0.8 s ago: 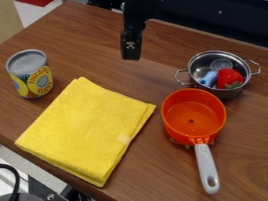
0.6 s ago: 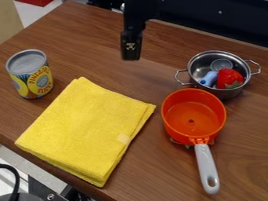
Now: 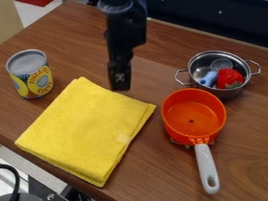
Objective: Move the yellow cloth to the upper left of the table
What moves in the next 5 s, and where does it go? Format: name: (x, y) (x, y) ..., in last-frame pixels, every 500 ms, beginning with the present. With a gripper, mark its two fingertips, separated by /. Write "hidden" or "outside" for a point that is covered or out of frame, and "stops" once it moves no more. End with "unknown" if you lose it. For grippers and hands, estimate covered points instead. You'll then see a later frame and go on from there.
yellow cloth: (87, 129) (87, 129) (88, 127) (89, 124) (99, 108) (110, 89) (118, 76) (125, 65) (132, 55) (108, 55) (91, 53)
black robot gripper: (120, 90)/(121, 85) (103, 115)/(104, 110) (100, 122)/(102, 117) (98, 128)/(100, 124) (107, 113)/(108, 109) (118, 93)/(119, 89) (125, 80)/(126, 77) (131, 70)/(132, 66) (137, 59)/(138, 55) (112, 59)/(113, 56) (94, 57)/(95, 54)

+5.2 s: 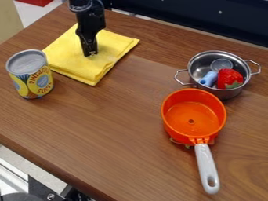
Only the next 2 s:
black robot gripper: (90, 56)/(92, 52) (88, 54)/(90, 51) (100, 54)/(101, 51) (116, 55)/(117, 51) (125, 55)/(126, 51)

